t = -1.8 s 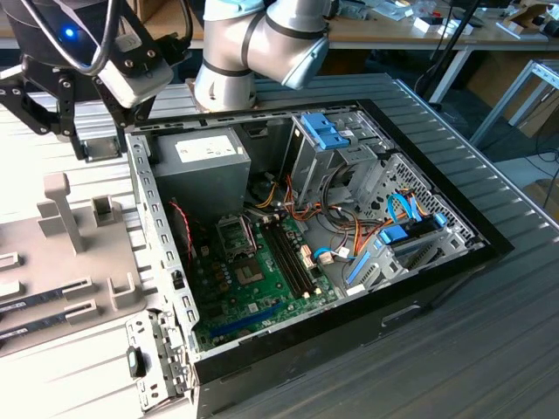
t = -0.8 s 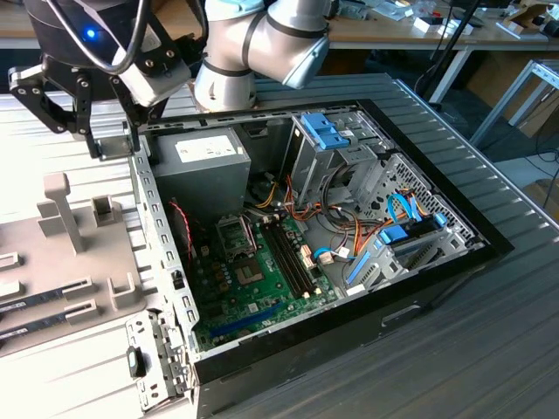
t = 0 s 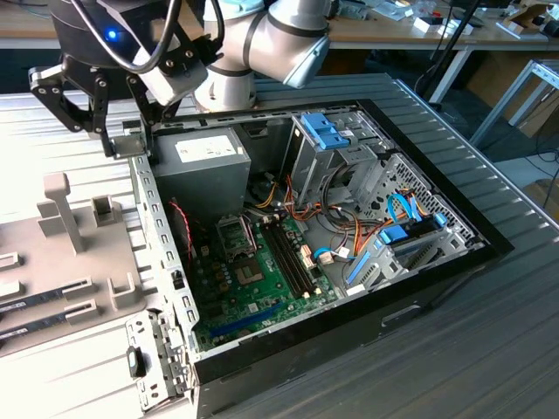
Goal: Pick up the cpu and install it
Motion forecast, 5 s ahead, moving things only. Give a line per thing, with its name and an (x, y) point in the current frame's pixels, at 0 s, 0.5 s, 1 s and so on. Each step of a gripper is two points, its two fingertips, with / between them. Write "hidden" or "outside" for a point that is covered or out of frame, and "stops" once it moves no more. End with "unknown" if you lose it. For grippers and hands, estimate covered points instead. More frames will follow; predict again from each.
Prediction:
silver square CPU chip: (128, 146) (135, 145) (141, 145) (148, 144) (155, 143) (162, 143) (171, 143) (179, 143) (187, 143) (194, 143) (198, 144)
gripper: (144, 143)/(109, 148) (153, 142)/(119, 148) (158, 142)/(124, 147) (163, 141)/(129, 147) (170, 141)/(137, 146) (179, 140)/(147, 145) (187, 141)/(156, 145) (194, 141)/(163, 146) (200, 141)/(169, 146) (206, 141)/(176, 146) (211, 141)/(181, 146)

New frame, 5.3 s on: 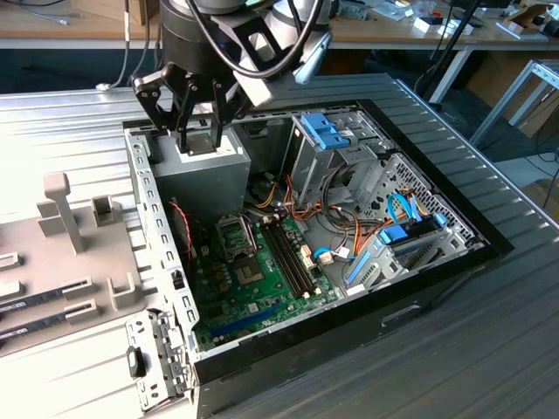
silver square CPU chip: (200, 144) (205, 144) (210, 144) (216, 145) (223, 146) (229, 148) (236, 150) (242, 152) (248, 154) (252, 156) (257, 158)
gripper: (214, 141)/(184, 146) (218, 142)/(189, 146) (223, 142)/(194, 146) (228, 142)/(200, 147) (234, 142)/(206, 147) (240, 143)/(213, 147) (248, 146)/(221, 150) (254, 149)/(227, 154) (259, 151)/(232, 156) (263, 153)/(237, 158) (267, 155)/(241, 160)

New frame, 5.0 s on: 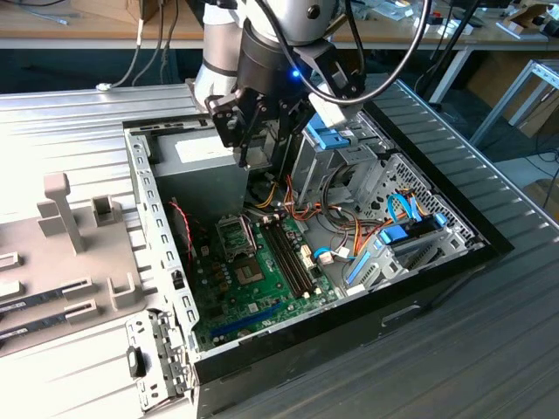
silver square CPU chip: (257, 158) (269, 163) (279, 167) (284, 168) (288, 169) (293, 170) (298, 170) (302, 171) (306, 171) (310, 172) (315, 173)
gripper: (267, 155)/(241, 160) (279, 160)/(253, 165) (290, 164)/(265, 169) (293, 165)/(268, 170) (298, 167)/(274, 172) (303, 167)/(279, 173) (307, 168)/(283, 173) (311, 169)/(287, 174) (315, 169)/(292, 174) (320, 170)/(296, 175) (323, 171)/(300, 176)

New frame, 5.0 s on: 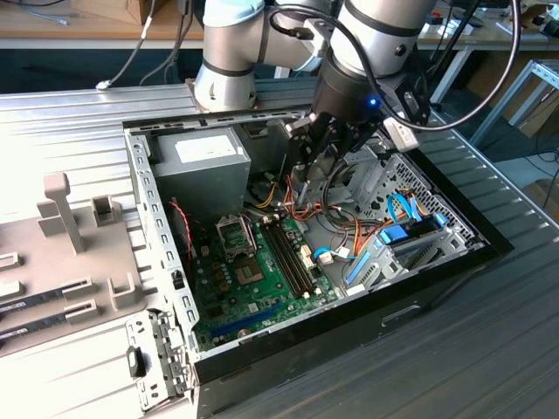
silver square CPU chip: (315, 173) (319, 173) (323, 174) (328, 175) (332, 176) (338, 176) (341, 177) (342, 180) (340, 185) (340, 188) (340, 192)
gripper: (323, 171)/(300, 176) (327, 171)/(305, 176) (331, 172)/(308, 177) (335, 172)/(313, 177) (339, 172)/(317, 178) (345, 173)/(324, 178) (349, 173)/(328, 178) (349, 176)/(328, 181) (347, 181)/(326, 187) (347, 185)/(326, 190) (348, 187)/(326, 193)

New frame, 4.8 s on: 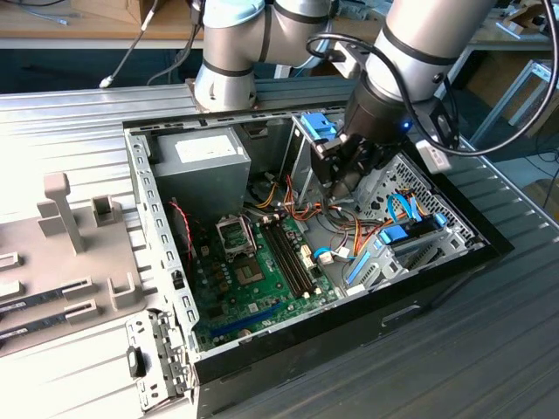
silver square CPU chip: (340, 190) (341, 193) (343, 197) (345, 200) (346, 203) (348, 207) (350, 210) (351, 212) (352, 216) (354, 219) (356, 221)
gripper: (348, 186)/(326, 192) (349, 189)/(327, 195) (351, 192)/(329, 198) (352, 195)/(330, 201) (354, 197)/(332, 204) (356, 201)/(334, 208) (357, 204)/(335, 211) (359, 207)/(336, 213) (360, 210)/(338, 216) (362, 212)/(339, 219) (363, 215)/(340, 222)

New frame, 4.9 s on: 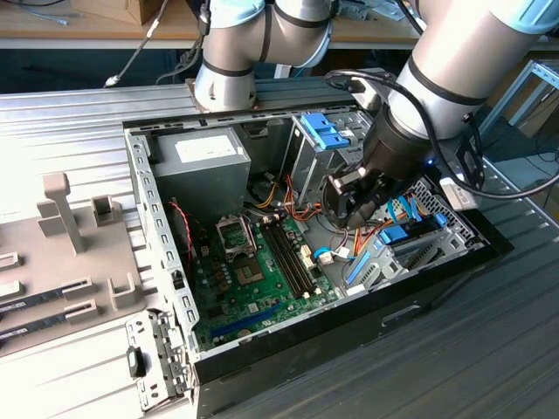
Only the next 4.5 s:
silver square CPU chip: (355, 221) (357, 224) (357, 226) (356, 228) (352, 228) (348, 228) (345, 229) stops
gripper: (362, 214)/(340, 221) (364, 217)/(341, 224) (365, 220)/(343, 227) (361, 220)/(339, 227) (355, 220)/(332, 227) (353, 221)/(330, 228) stops

